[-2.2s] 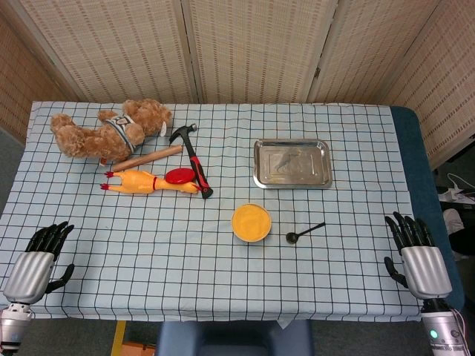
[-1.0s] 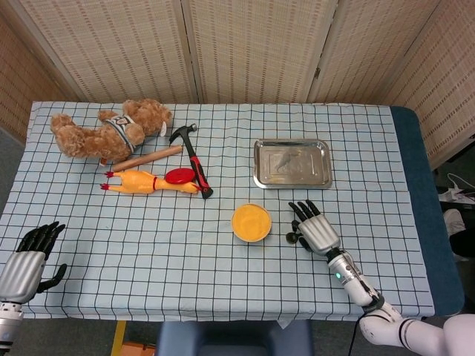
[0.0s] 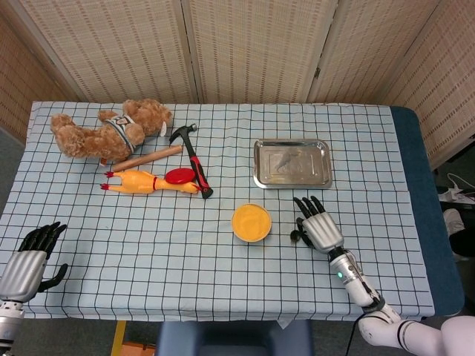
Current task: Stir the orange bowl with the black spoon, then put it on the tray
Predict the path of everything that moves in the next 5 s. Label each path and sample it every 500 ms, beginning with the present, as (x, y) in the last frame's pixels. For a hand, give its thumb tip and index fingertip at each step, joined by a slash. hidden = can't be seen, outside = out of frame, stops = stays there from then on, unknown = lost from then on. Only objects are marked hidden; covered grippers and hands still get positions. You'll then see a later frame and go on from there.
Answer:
black spoon: (308, 231) (293, 209) (263, 207) (255, 214) stops
right robot hand: (301, 232)/(299, 225) (286, 211)/(285, 205) (256, 209)/(252, 202) (249, 214)/(244, 208) (268, 208)/(263, 197) (277, 204)/(272, 192) (278, 205)/(273, 200) (276, 207)/(273, 202) (278, 208)/(275, 204) stops

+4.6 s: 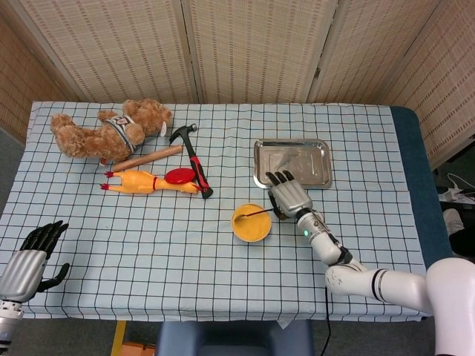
black spoon: (255, 214) (257, 214) (260, 215) (263, 215) (262, 213) (267, 218) (270, 225) (267, 222) (264, 216) (263, 225) (262, 218)
right robot hand: (275, 211)/(274, 206) (278, 211)/(276, 206) (282, 211)/(279, 206) (285, 211)/(283, 206) (285, 209)/(282, 205) (289, 214)/(287, 209) (291, 220)/(289, 214) (287, 215)/(285, 210) (286, 211)/(284, 207) (284, 220)/(282, 215) (282, 214)/(280, 209)

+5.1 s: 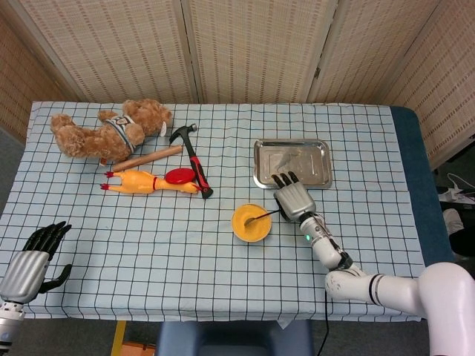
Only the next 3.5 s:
black spoon: (262, 217) (260, 211) (259, 208) (259, 214) (267, 207) (286, 185) (295, 174) (290, 176)
right robot hand: (282, 212)/(280, 208) (281, 205)/(279, 201) (281, 201)/(278, 197) (280, 208)/(276, 204) (290, 201)/(287, 197) (310, 185)/(307, 180) (317, 176)/(316, 171) (311, 177)/(310, 172)

